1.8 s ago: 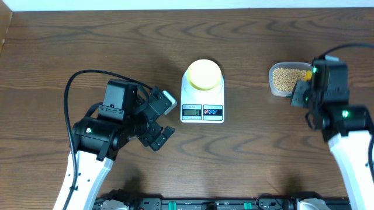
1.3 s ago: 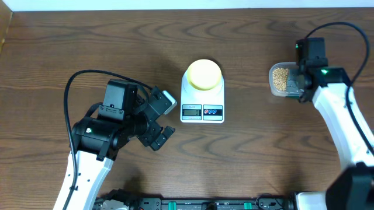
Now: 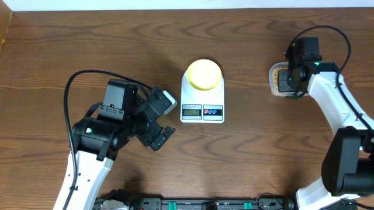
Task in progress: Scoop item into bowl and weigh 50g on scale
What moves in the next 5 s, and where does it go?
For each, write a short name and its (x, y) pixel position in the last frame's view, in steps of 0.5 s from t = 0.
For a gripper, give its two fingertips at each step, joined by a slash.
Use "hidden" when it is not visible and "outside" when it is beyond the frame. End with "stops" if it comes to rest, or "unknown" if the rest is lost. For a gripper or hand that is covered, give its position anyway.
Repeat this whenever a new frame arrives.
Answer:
yellow scoop: hidden (293, 75) (296, 78) (297, 80) (297, 80) (298, 80) (299, 80) (300, 79) (305, 79) (306, 79) (294, 74)
robot's right gripper: (288, 83)/(288, 83) (289, 84)/(289, 84) (293, 86)/(293, 86) (295, 88)/(295, 88) (294, 88)/(294, 88) (293, 89)/(293, 89) (298, 87)/(298, 87) (302, 88)/(302, 88) (309, 87)/(309, 87) (310, 87)/(310, 87) (315, 85)/(315, 85)

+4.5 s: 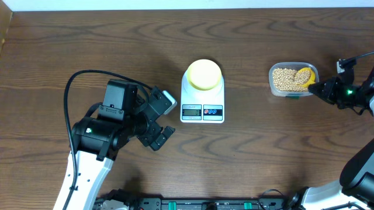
yellow scoop: (306, 79) (294, 74) (282, 70) (269, 65) (244, 68) (219, 70) (209, 71) stops
robot's right gripper: (310, 87)/(310, 87) (315, 85)/(315, 85) (306, 79)/(306, 79) (275, 75)/(275, 75) (243, 72)/(243, 72) (221, 78)/(221, 78) (215, 80)/(215, 80) stops

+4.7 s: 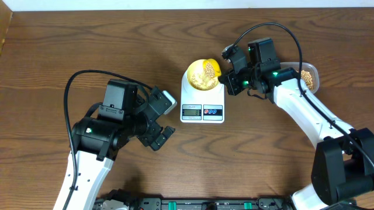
yellow scoop: (213, 70) (211, 71) (209, 71) (214, 61) (213, 63) hidden hidden hidden hidden hidden (296, 82)
robot's right gripper: (220, 79)/(220, 79) (217, 81)/(217, 81) (215, 82)/(215, 82) (221, 72)/(221, 72) (219, 75)/(219, 75) (274, 72)/(274, 72) (306, 81)/(306, 81) (295, 87)/(295, 87) (287, 89)/(287, 89) (288, 89)/(288, 89) (295, 92)/(295, 92)

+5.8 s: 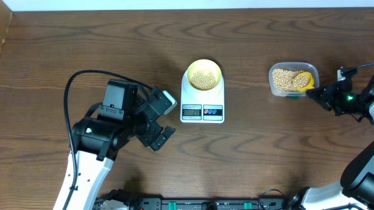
yellow scoop: (304, 83) (304, 83) (309, 81) (300, 75) (273, 65) (239, 59) (221, 63) (210, 67) (212, 66) stops
robot's right gripper: (307, 92)/(307, 92) (307, 93)/(307, 93) (314, 91)/(314, 91) (305, 86)/(305, 86) (276, 74)/(276, 74) (244, 69)/(244, 69) (227, 73)/(227, 73) (218, 77)/(218, 77) (219, 76)/(219, 76) (220, 75)/(220, 75) (220, 73)/(220, 73)

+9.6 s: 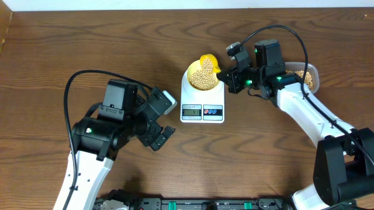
yellow scoop: (211, 65) (212, 66) (210, 64) (211, 67) (210, 67) (212, 66) (213, 64) (219, 56) (232, 50) (238, 48) (216, 59)
robot's right gripper: (218, 75)/(218, 75) (218, 75)/(218, 75) (217, 75)/(217, 75) (218, 76)/(218, 76) (218, 76)/(218, 76) (218, 77)/(218, 77) (220, 76)/(220, 76) (231, 63)/(231, 63) (260, 55)/(260, 55) (237, 61)/(237, 61) (219, 72)/(219, 72)

